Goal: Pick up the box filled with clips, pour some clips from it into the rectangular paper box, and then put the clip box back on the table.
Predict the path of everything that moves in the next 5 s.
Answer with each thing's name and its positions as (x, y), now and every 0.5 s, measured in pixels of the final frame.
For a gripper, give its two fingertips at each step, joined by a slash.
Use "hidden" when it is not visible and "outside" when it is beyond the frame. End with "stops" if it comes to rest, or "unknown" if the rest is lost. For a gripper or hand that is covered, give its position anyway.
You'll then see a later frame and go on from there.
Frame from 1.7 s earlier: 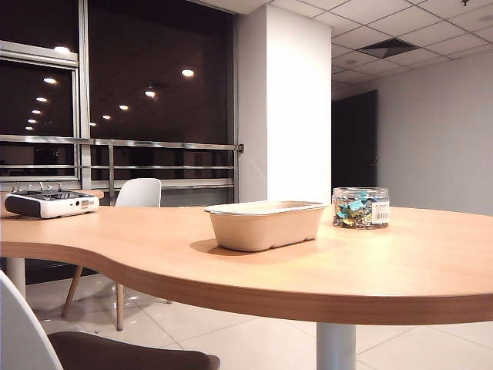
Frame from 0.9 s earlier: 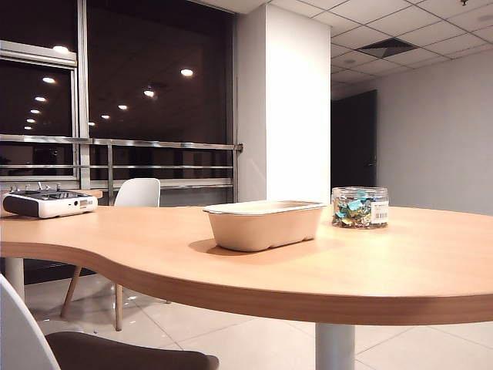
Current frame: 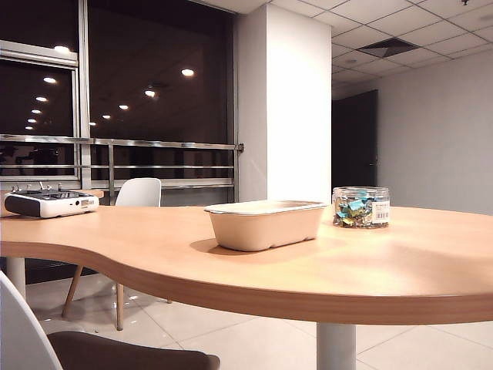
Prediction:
clear plastic jar of binder clips: (361, 208) (361, 208) (361, 208) (361, 208) (362, 207) (362, 206) (360, 207) (355, 202) (346, 186) (332, 164) (303, 138)
robot's left gripper: outside outside outside outside outside outside outside outside outside outside (183, 3)/(183, 3)
robot's right gripper: outside (395, 64)/(395, 64) (370, 158)/(393, 163) (363, 174)/(385, 178) (370, 195)/(386, 198) (373, 197)/(382, 199) (369, 198)/(382, 201) (371, 199)/(374, 200) (372, 200)/(373, 200) (348, 163)/(350, 164) (319, 140)/(321, 140)

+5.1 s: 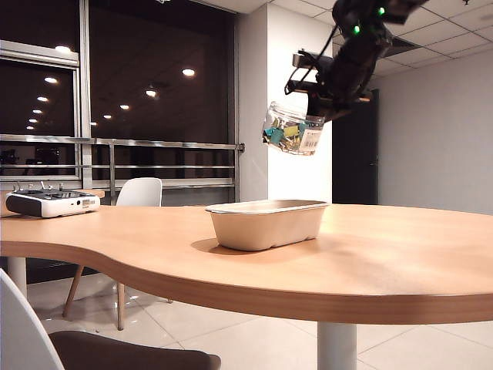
clear plastic jar of binder clips: (293, 129) (283, 112) (278, 124) (277, 142) (278, 147) (282, 154) (267, 156) (287, 165) (300, 181) (299, 171) (300, 162)
rectangular beige paper box: (267, 224) (267, 224) (267, 224) (267, 224) (267, 224) (267, 224) (267, 224) (267, 224) (274, 224) stops
robot's right gripper: (310, 131)/(311, 131) (291, 126)/(292, 126) (290, 128)/(292, 128) (286, 135)/(287, 135) (288, 136)/(289, 136) (291, 142)/(292, 142) (272, 137)/(273, 136) (290, 143)/(291, 143) (301, 157)/(302, 156) (297, 142)/(298, 141) (293, 137)/(294, 135)

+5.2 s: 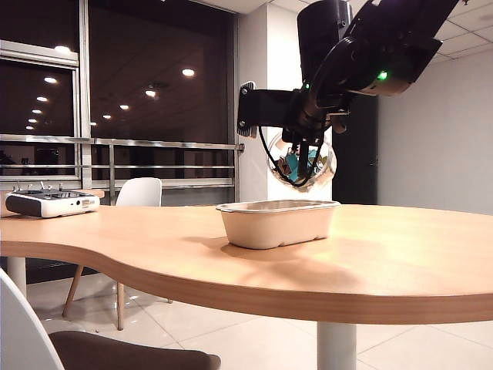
clear plastic jar of binder clips: (301, 158) (295, 157) (292, 147) (290, 127) (288, 128) (291, 136) (293, 146) (287, 145) (287, 114) (293, 145) (294, 154)
robot's right gripper: (294, 132)/(294, 130) (286, 133)/(286, 131) (281, 124)/(281, 123) (275, 100)/(275, 98) (273, 100)/(273, 99) (278, 117)/(278, 115) (280, 118)/(280, 116) (272, 113)/(272, 111) (276, 81)/(276, 79) (297, 129)/(297, 128) (297, 140)/(297, 139)

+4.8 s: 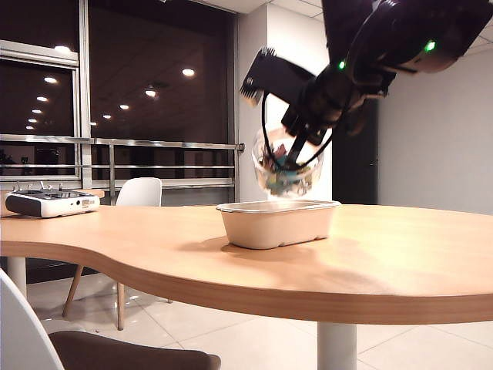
clear plastic jar of binder clips: (288, 163) (303, 141) (312, 123) (318, 122) (323, 124) (322, 117) (320, 125) (314, 149) (303, 160) (309, 156) (308, 157)
rectangular beige paper box: (277, 223) (295, 223) (306, 223) stops
robot's right gripper: (292, 129)/(292, 128) (304, 133)/(304, 131) (298, 102)/(297, 100) (311, 95)/(311, 92) (313, 95)/(312, 92) (315, 74)/(314, 70) (303, 119)/(302, 115) (297, 117)/(296, 114) (283, 130)/(282, 127) (314, 127)/(315, 124) (317, 127)/(318, 124)

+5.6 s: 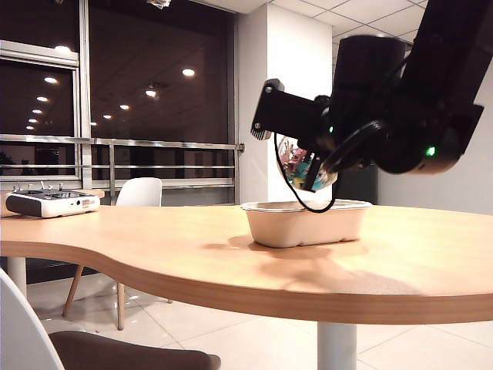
clear plastic jar of binder clips: (307, 159) (315, 144) (320, 160) (326, 154) (362, 138) (404, 127) (409, 175) (407, 205) (411, 210) stops
robot's left gripper: (182, 10)/(182, 10) (182, 10)/(182, 10) (182, 11)/(182, 11) (182, 11)/(182, 11) (182, 11)/(182, 11) (182, 11)/(182, 11) (182, 11)/(182, 11) (182, 11)/(182, 11) (182, 11)/(182, 11) (181, 9)/(181, 9) outside
robot's right gripper: (314, 124)/(314, 123) (303, 107)/(303, 105) (313, 127)/(313, 126) (328, 112)/(328, 111) (350, 100)/(351, 99) (422, 111)/(424, 111) (432, 162)/(433, 162) (430, 196)/(431, 196) (419, 172)/(426, 171) (425, 128)/(427, 128) outside

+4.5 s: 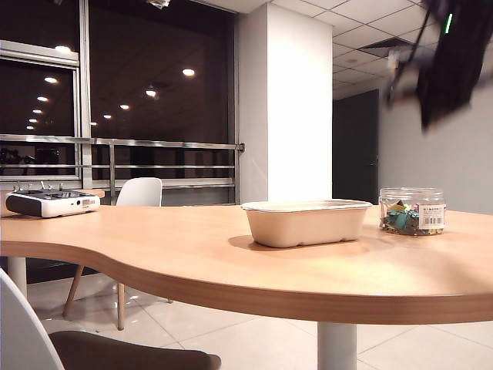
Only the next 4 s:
robot's left gripper: (181, 9)/(181, 9) outside (25, 99)/(25, 99) (27, 105)/(27, 105) outside outside stops
robot's right gripper: (426, 123)/(427, 122) outside outside outside outside outside outside outside outside

